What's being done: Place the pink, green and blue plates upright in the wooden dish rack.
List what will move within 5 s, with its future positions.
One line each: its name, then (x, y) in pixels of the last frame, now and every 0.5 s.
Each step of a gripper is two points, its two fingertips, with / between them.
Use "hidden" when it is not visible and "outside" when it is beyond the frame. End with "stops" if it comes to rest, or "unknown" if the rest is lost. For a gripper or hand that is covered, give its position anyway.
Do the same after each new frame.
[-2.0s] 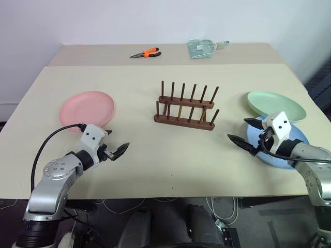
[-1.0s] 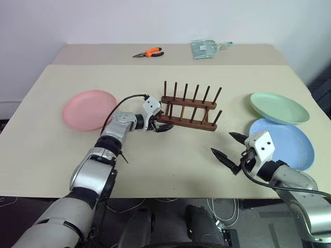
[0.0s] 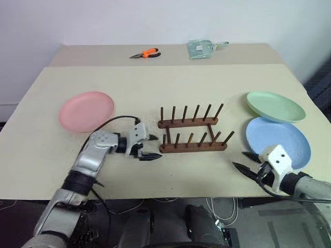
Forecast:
wooden dish rack: (193, 132) (196, 125) (191, 106) stops
pink plate: (88, 111) (88, 111) (88, 111) (69, 109) (49, 106) (100, 79) (160, 45) (190, 41) (205, 43) (220, 50) (228, 61)
left gripper: (158, 138)/(162, 156) (178, 144)/(181, 147) (162, 127)/(164, 127) (106, 119)/(108, 121) (50, 111)/(52, 116) (89, 94)/(91, 98) (138, 72)/(140, 75) (157, 61)/(160, 64) (166, 53)/(169, 55) (159, 79)/(164, 87) (171, 126)/(177, 140)
right gripper: (232, 162)/(242, 152) (215, 144)/(219, 142) (208, 131)/(218, 124) (197, 138)/(208, 126) (186, 146)/(199, 127) (188, 129)/(203, 108) (191, 107)/(209, 83) (193, 92)/(203, 75) (200, 82)/(204, 81) (214, 74)/(218, 73) (227, 68)/(232, 67)

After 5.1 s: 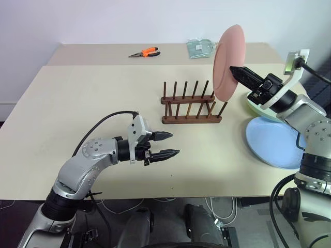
pink plate: (229, 63) (227, 68) (228, 78) (225, 87) stops
green plate: (276, 107) (276, 107) (276, 107) (276, 107) (277, 99) (273, 63) (234, 25) (214, 62) (200, 86) stops
blue plate: (278, 143) (278, 143) (278, 143) (278, 143) (278, 143) (278, 143) (278, 143) (278, 143) (279, 143) (282, 144) (252, 107)
left gripper: (173, 135)/(180, 151) (173, 138)/(179, 154) (174, 139)/(181, 155) (175, 137)/(182, 153) (175, 136)/(182, 152) (168, 134)/(176, 149) (149, 122)/(158, 134) (144, 121)/(153, 133) (148, 123)/(157, 136) (163, 132)/(170, 147) (163, 134)/(170, 149)
right gripper: (230, 67)/(234, 66) (233, 70)/(237, 69) (239, 76)/(245, 73) (260, 87)/(271, 80) (268, 115)/(273, 108) (269, 77)/(276, 72) (241, 20)/(247, 20) (213, 57)/(217, 57) (222, 67)/(242, 63) (252, 119)/(271, 107) (229, 107)/(242, 99)

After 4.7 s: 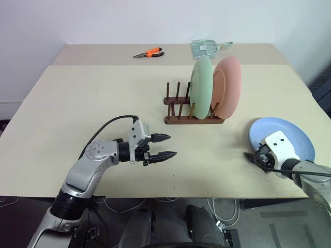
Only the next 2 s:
blue plate: (282, 144) (233, 82) (184, 21) (173, 55) (175, 68)
left gripper: (171, 136)/(177, 152) (158, 133)/(165, 146) (144, 129)/(153, 141) (149, 123)/(158, 135) (151, 121)/(160, 134)
right gripper: (244, 153)/(260, 142) (219, 76)/(230, 71) (194, 0)/(200, 0) (173, 33)/(178, 33) (173, 48)/(178, 47)

